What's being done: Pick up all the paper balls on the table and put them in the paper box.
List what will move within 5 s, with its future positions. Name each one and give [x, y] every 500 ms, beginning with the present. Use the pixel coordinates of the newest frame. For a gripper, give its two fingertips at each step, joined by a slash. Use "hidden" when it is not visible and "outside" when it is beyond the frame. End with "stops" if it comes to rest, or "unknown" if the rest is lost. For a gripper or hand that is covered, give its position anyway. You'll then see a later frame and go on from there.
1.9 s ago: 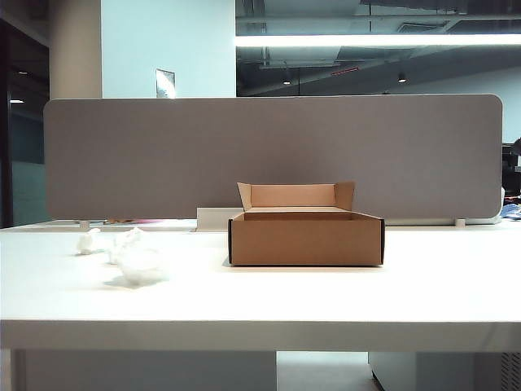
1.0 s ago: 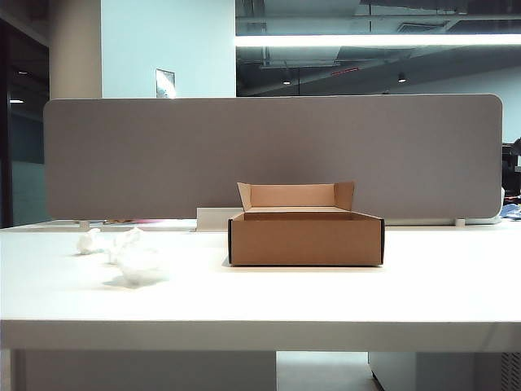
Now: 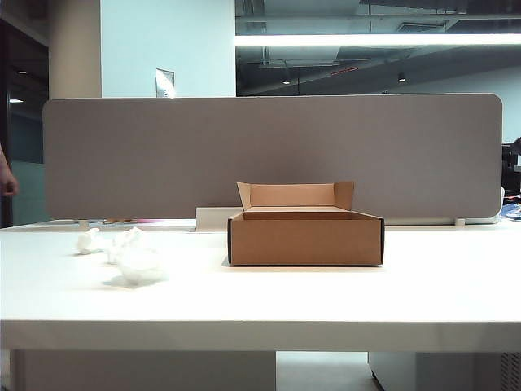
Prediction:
large white paper ball: [142, 266] [142, 266] [142, 266] [142, 266] [142, 266] [142, 266] [142, 265] [140, 257] [131, 224] [215, 191] [309, 203]
medium white paper ball: [128, 246] [128, 246] [128, 246] [128, 246] [128, 246] [128, 246] [128, 246] [126, 243] [122, 218] [177, 175] [271, 163]
robot's left gripper: outside outside outside [42, 140]/[61, 137] [82, 188]/[116, 179] [103, 240]/[137, 235] [115, 251]/[148, 246] [130, 248]/[134, 247] [133, 231]/[136, 231] [166, 178]/[169, 177] [258, 166]/[261, 166]
robot's right gripper: outside [506, 56]/[510, 58] [398, 98]/[399, 98] [315, 135]/[316, 135] [225, 151]/[259, 165] [131, 203]/[186, 217] [120, 255]/[179, 260] [143, 251]/[161, 252] [146, 225]/[146, 225] [235, 176]/[235, 176] [321, 193]/[321, 193]

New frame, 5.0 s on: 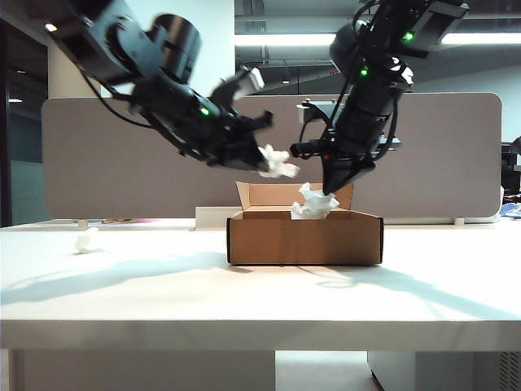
large white paper ball: [314, 204] [323, 234] [319, 239] stops
medium white paper ball: [276, 162] [276, 182] hidden hidden hidden hidden hidden hidden hidden hidden hidden
small white paper ball: [92, 242] [92, 242] [92, 242] [92, 242] [89, 241] [95, 240] [165, 181] [210, 149] hidden hidden hidden
robot's left gripper: [263, 169]/[266, 168] [263, 191]/[283, 186] [237, 177]/[268, 170] [138, 184]/[151, 183] [92, 237]/[129, 237] [86, 247]/[109, 249] [127, 193]/[130, 193] [259, 163]/[262, 162] [258, 195]/[305, 187] [261, 166]/[262, 166] [226, 148]/[229, 147]
robot's right gripper: [323, 194]/[323, 194] [316, 187]/[341, 183] [318, 128]/[343, 127] [325, 123]/[349, 123] [315, 130]/[344, 134] [316, 132]/[345, 136] [317, 132]/[344, 136] [349, 102]/[349, 102] [385, 46]/[385, 46] [485, 70]/[486, 70] outside

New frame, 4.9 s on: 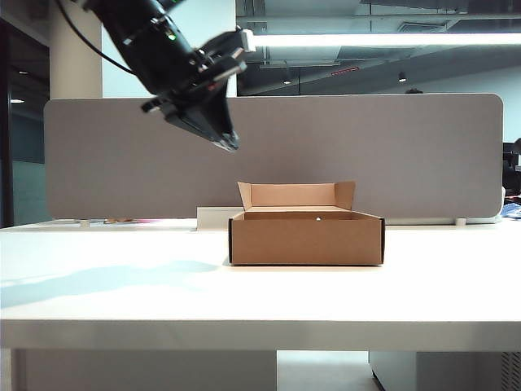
robot's left gripper: [233, 149]/[235, 148] [191, 114]/[193, 113] [144, 58]/[146, 57] outside outside outside outside outside outside outside outside

